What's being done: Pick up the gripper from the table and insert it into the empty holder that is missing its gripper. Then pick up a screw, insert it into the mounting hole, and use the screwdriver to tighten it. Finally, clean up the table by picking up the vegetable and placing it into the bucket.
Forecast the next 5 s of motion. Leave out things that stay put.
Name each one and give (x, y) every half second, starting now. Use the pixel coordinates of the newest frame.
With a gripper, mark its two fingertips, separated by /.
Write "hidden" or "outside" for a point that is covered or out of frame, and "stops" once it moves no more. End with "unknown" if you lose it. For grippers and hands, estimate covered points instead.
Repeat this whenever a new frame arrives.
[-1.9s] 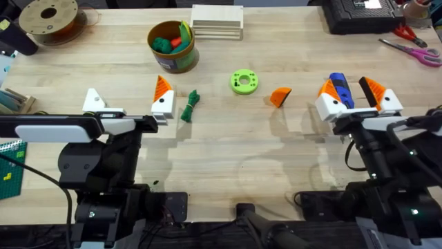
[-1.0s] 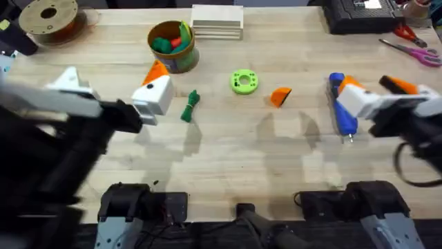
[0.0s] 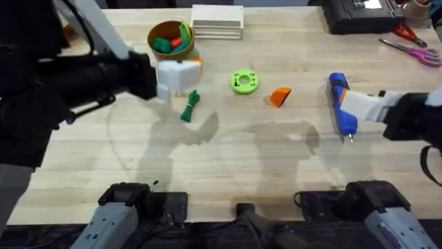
robot's left gripper: (162, 54)/(197, 61) (166, 48)/(200, 60) (188, 64)/(221, 95) (196, 87)/(225, 118) (202, 95)/(229, 126) (202, 95)/(229, 126) (203, 96)/(229, 127) (216, 107)/(237, 144) (218, 112)/(237, 145) stops
robot's right gripper: (344, 94)/(376, 95) (338, 121)/(370, 122) (338, 121)/(370, 122) (338, 121)/(370, 122) (338, 121)/(370, 122) (338, 121)/(370, 122) (338, 114)/(369, 116) (339, 83)/(366, 92) (298, 89)/(326, 82) (276, 99)/(299, 84) (276, 99)/(288, 90)

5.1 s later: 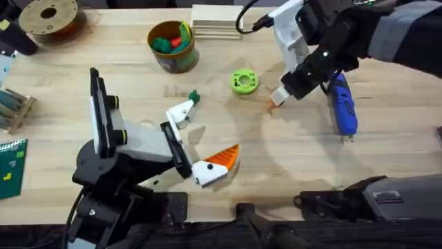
orange gripper fingertip: (280, 97) (278, 98) (278, 93) (280, 82) (282, 70) (261, 69) (223, 101) (206, 114) (202, 114) (192, 110) (186, 108)
robot's left gripper: (218, 112)/(237, 145) (218, 112)/(237, 145) (218, 112)/(237, 145) (218, 112)/(237, 145) (218, 112)/(237, 145) (218, 112)/(237, 145) (217, 112)/(237, 145) (217, 112)/(237, 145) (217, 111)/(237, 145) (217, 111)/(237, 143) (208, 104)/(232, 131)
robot's right gripper: (276, 99)/(287, 90) (278, 97)/(285, 92) (278, 94)/(286, 87) (279, 95)/(282, 92) (282, 81)/(282, 81) (258, 74)/(258, 74) (221, 109)/(221, 109) (218, 111)/(218, 111) (213, 108)/(213, 108) (201, 108)/(201, 108) (190, 103)/(190, 103)

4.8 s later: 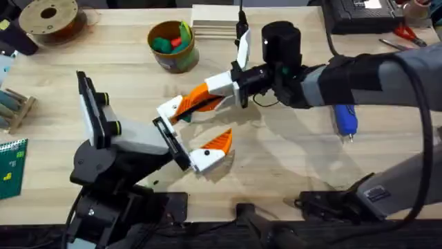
orange gripper fingertip: (186, 108) (186, 108) (196, 113) stops
robot's left gripper: (209, 104)/(232, 132) (208, 103)/(231, 130) (217, 111)/(237, 143) stops
robot's right gripper: (190, 103)/(190, 103) (189, 102)/(190, 103) (184, 89)/(192, 103) (193, 68)/(201, 80) (219, 64)/(239, 63) (229, 86)/(246, 76) (229, 81)/(240, 75) (231, 84)/(237, 81) (232, 83)/(235, 82) (234, 82)/(234, 82) (237, 74)/(237, 74)

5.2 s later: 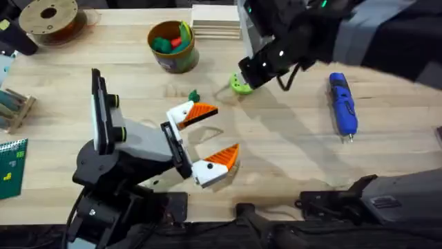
robot's right gripper: (244, 77)/(244, 77) (223, 64)/(223, 64) (187, 89)/(187, 89) (180, 102)/(180, 102) (180, 103)/(180, 103) (178, 103)/(178, 103) (177, 103)/(177, 103) (178, 103)/(178, 103) (178, 104)/(178, 104) (181, 105)/(181, 105) (181, 107)/(181, 107)

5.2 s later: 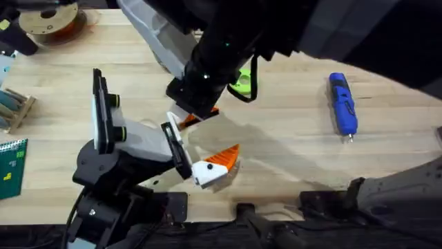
orange gripper fingertip: (198, 116) (198, 115) (197, 114) (197, 114) (203, 123) (208, 129) stops
small black screw: hidden hidden hidden (185, 112) (189, 122) (193, 129) stops
blue electric screwdriver: (343, 105) (343, 105) (343, 105) (343, 105) (343, 105) (343, 105) (343, 105) (344, 105) (344, 105) (342, 105) (352, 91)
robot's left gripper: (218, 113)/(238, 146) (218, 113)/(238, 146) (218, 113)/(238, 146) (218, 113)/(238, 146) (218, 113)/(238, 146) (227, 128)/(227, 128) stops
robot's right gripper: (181, 108)/(181, 108) (173, 122)/(192, 96) (192, 103)/(220, 75) (258, 118)/(288, 99) (274, 144)/(297, 123) (273, 149)/(294, 124) (298, 102)/(330, 95) (329, 85)/(358, 83) (323, 97)/(347, 90) (330, 93)/(337, 92) (340, 84)/(340, 84)

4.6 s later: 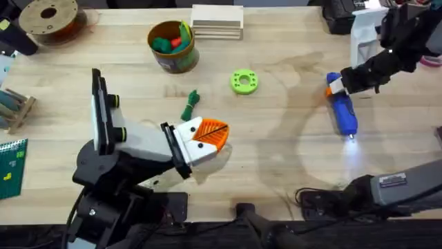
blue electric screwdriver: (342, 104) (354, 87) (370, 50) (319, 48) (252, 53) (198, 59) (195, 61) stops
robot's right gripper: (333, 93)/(334, 92) (348, 73)/(348, 73) (399, 3)/(399, 3) outside (194, 26)/(194, 26) (181, 31)/(181, 31) (179, 33)/(179, 33) stops

